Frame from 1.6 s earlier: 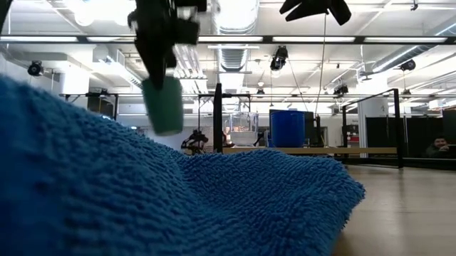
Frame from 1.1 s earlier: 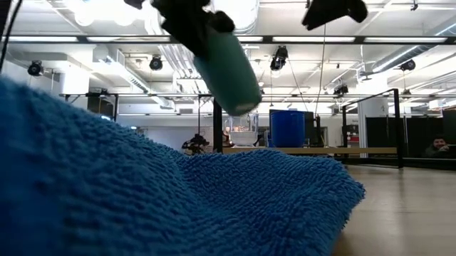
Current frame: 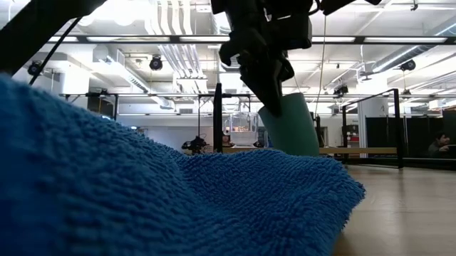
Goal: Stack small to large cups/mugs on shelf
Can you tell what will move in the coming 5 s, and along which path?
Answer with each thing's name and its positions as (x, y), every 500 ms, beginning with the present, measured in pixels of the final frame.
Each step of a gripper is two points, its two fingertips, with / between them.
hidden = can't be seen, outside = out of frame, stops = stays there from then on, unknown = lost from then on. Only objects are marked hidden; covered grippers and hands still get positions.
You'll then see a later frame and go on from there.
green plastic cup: (291, 129) (297, 131) (302, 132) (305, 133) (308, 134) (309, 134) (309, 134) (309, 134) (313, 130) (332, 106) (351, 83)
robot's left gripper: (275, 113)/(275, 113) (276, 120)/(275, 120) (290, 100)/(288, 101) (262, 78)/(259, 79) (228, 46)/(227, 45) (214, 36)/(214, 35) (203, 28)/(203, 28) (202, 25)/(201, 25) stops
robot's right gripper: (320, 11)/(323, 14) (320, 11)/(323, 14) (323, 11)/(326, 15) outside/(330, 5) (313, 30)/(314, 39) (295, 67)/(299, 74) (295, 93)/(299, 97) (297, 112)/(302, 115) (300, 115)/(300, 115) (328, 73)/(328, 73) (340, 60)/(340, 60)

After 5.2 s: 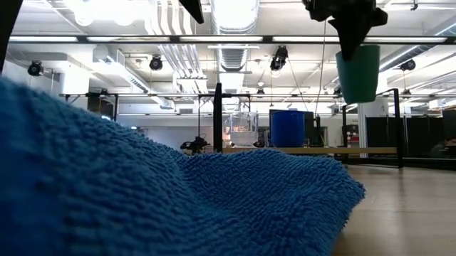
green plastic cup: (358, 73) (350, 87) (342, 101) (338, 112) (336, 120) (336, 122) (336, 124) (337, 126) (338, 126) (336, 124) (333, 122)
robot's right gripper: (346, 62)/(346, 62) (332, 73)/(332, 73) (327, 90)/(327, 90) (324, 107)/(324, 107) (322, 111)/(322, 111) (324, 114)/(325, 114) (326, 117)/(326, 117) (323, 117)/(323, 117) (324, 117)/(324, 117) (324, 112)/(324, 112) (321, 112)/(321, 112)

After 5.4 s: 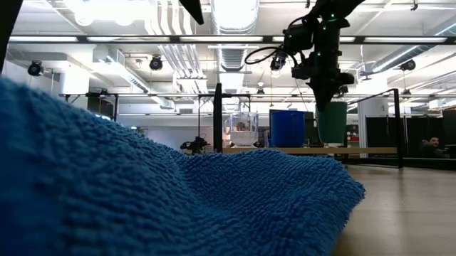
robot's left gripper: (201, 24)/(200, 23) (201, 24)/(200, 24) (201, 24)/(200, 24) (201, 24)/(200, 24) (201, 24)/(200, 24) (201, 24)/(200, 24) (201, 24)/(200, 24) (200, 24)/(200, 24) (183, 15)/(184, 14) outside outside
robot's right gripper: (320, 112)/(320, 112) (316, 112)/(316, 112) (326, 112)/(326, 112) (326, 114)/(326, 114) (328, 118)/(328, 118) (327, 118)/(329, 118) (330, 113)/(332, 113) (333, 86)/(335, 87) (339, 44)/(340, 47) (355, 13)/(354, 18) (352, 22)/(352, 25)

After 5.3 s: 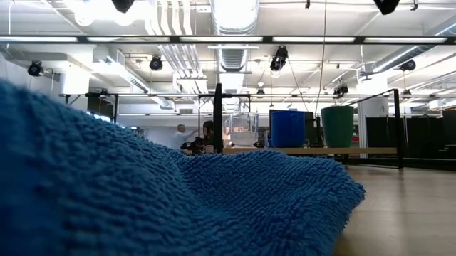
robot's left gripper: outside outside outside (135, 23)/(133, 16) (129, 10)/(126, 4) outside (107, 32)/(106, 31) (111, 57)/(110, 56) (110, 68)/(109, 67) (110, 73)/(110, 72) (111, 77)/(110, 76)
robot's right gripper: outside outside outside outside/(372, 5) (373, 7)/(369, 13) (378, 4)/(373, 9) (377, 12)/(373, 17) (379, 20)/(374, 25) (380, 45)/(376, 50) stops

